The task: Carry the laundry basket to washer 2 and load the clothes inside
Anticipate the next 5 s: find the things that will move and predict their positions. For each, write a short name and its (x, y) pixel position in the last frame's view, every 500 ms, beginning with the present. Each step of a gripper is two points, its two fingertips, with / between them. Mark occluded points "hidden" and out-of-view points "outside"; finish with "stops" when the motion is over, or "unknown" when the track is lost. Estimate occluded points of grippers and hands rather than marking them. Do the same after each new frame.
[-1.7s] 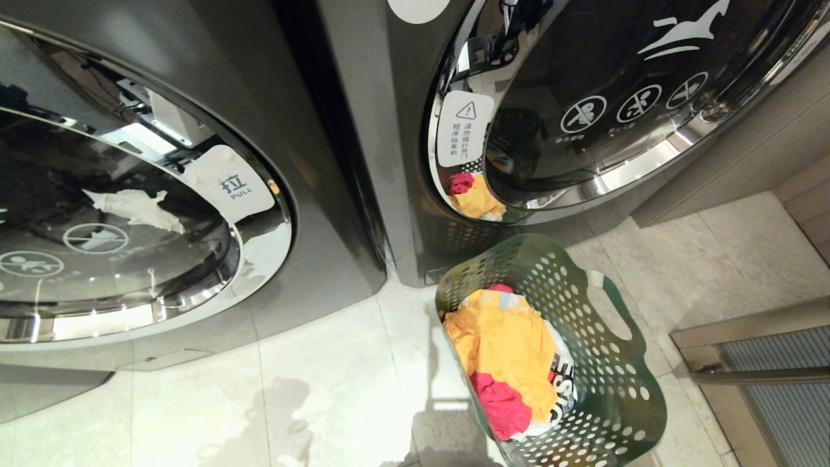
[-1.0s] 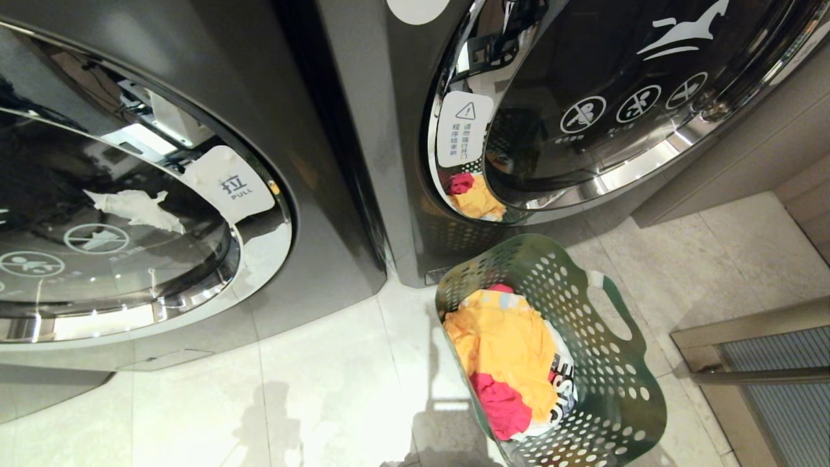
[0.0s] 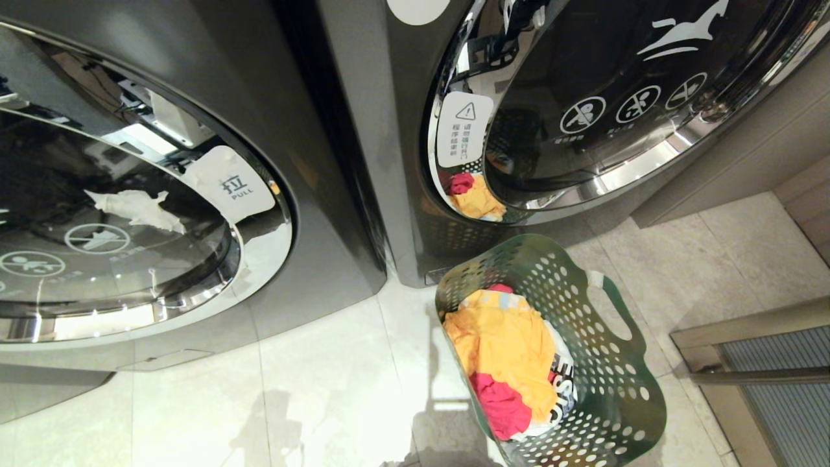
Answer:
round chrome-rimmed washer door: (52, 192) (52, 192) (58, 195) (72, 202) (96, 213) (129, 228) (156, 246) (180, 263) (201, 271) (268, 253) (317, 239)

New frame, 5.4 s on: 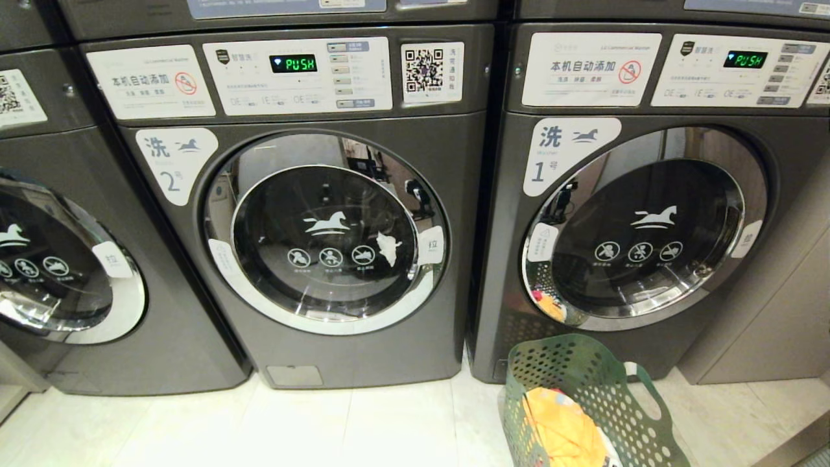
round chrome-rimmed washer door: (327, 230) (331, 223) (332, 222) (326, 222) (290, 215) (247, 219) (229, 221) (217, 221) (210, 221) stops
robot's left gripper: outside outside outside outside outside outside outside outside outside (28, 453)/(32, 454) (133, 244)/(136, 244)

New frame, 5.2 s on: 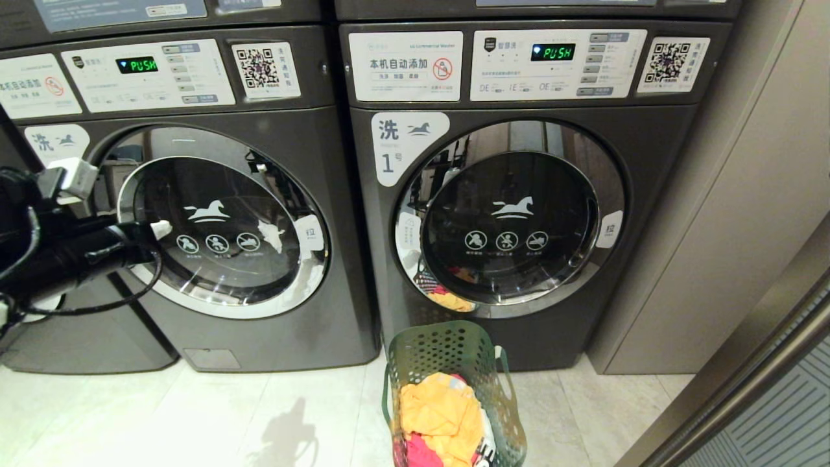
round chrome-rimmed washer door: (210, 221) (210, 221) (210, 221) (210, 221) (210, 221) (210, 221) (210, 221) (210, 221) (210, 221) (209, 222) (188, 241)
robot's left gripper: (170, 235)/(171, 235) (230, 235)/(240, 237) (258, 223)/(280, 231) (278, 236)/(304, 246) (277, 228)/(306, 238) (232, 190)/(268, 198) (84, 361)/(158, 352) (56, 454)/(139, 446) outside/(139, 457) stops

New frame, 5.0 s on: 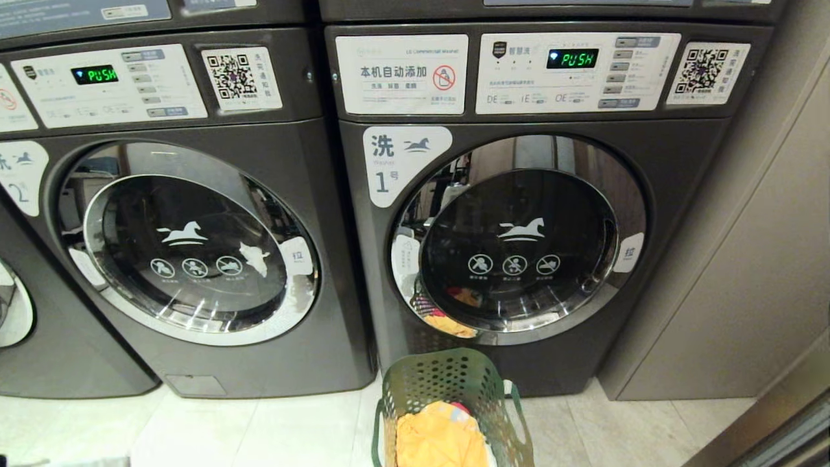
robot's left gripper: outside/(138, 458) (40, 466)/outside (144, 339)/(208, 338) (219, 289)/(252, 305) (225, 279)/(262, 300) (239, 290)/(271, 311) (248, 256)/(280, 275) (271, 215)/(301, 234) (283, 222)/(312, 238) (288, 237)/(314, 248) (287, 237)/(312, 245)

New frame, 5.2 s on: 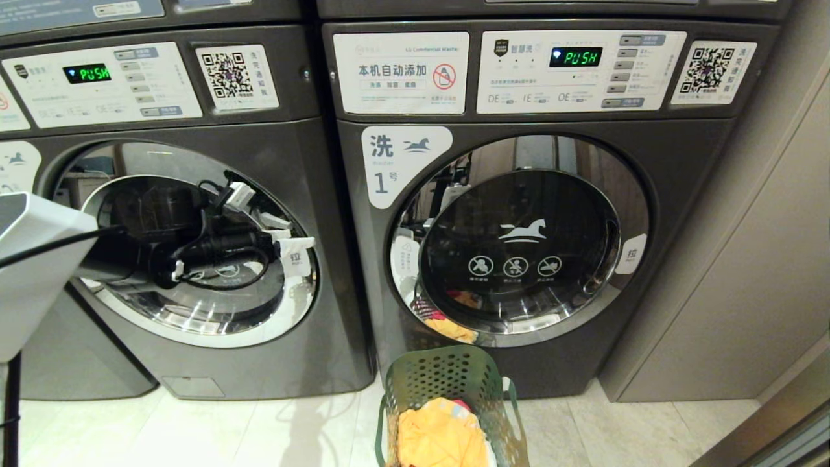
robot's left gripper: (287, 237)/(312, 246) (280, 252)/(305, 262) (268, 275)/(296, 291) (254, 280)/(283, 295) (249, 281)/(279, 296) (248, 291)/(278, 308) (252, 293)/(281, 310) (244, 277)/(274, 294) (260, 291)/(277, 317) (269, 278)/(295, 298) (262, 273)/(291, 289)

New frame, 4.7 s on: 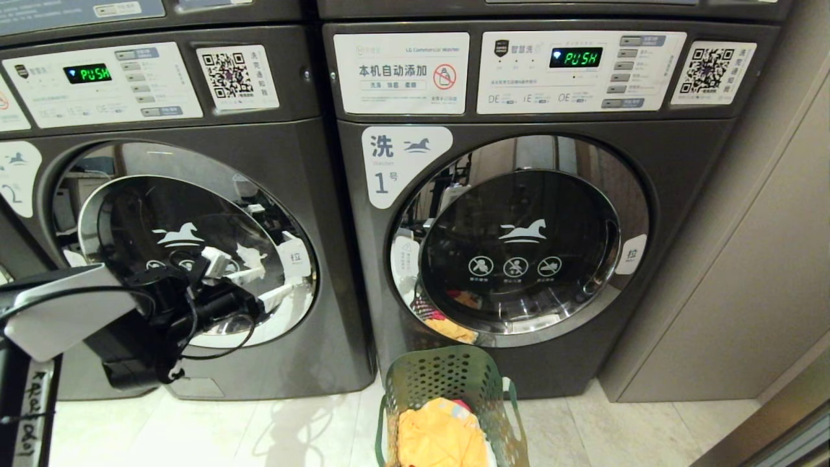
round chrome-rimmed washer door: (184, 243) (184, 243) (184, 243) (184, 243) (186, 243) (188, 243) (184, 244) (182, 245) (181, 247) (176, 251) (171, 257)
robot's left gripper: (263, 274)/(291, 292) (265, 267)/(293, 282) (282, 257)/(306, 272) (300, 264)/(320, 282) (313, 266)/(329, 285) (321, 269)/(332, 290) (327, 279)/(330, 307) (328, 283)/(329, 311) (327, 286)/(328, 315) (323, 299)/(320, 332) (310, 306)/(302, 340)

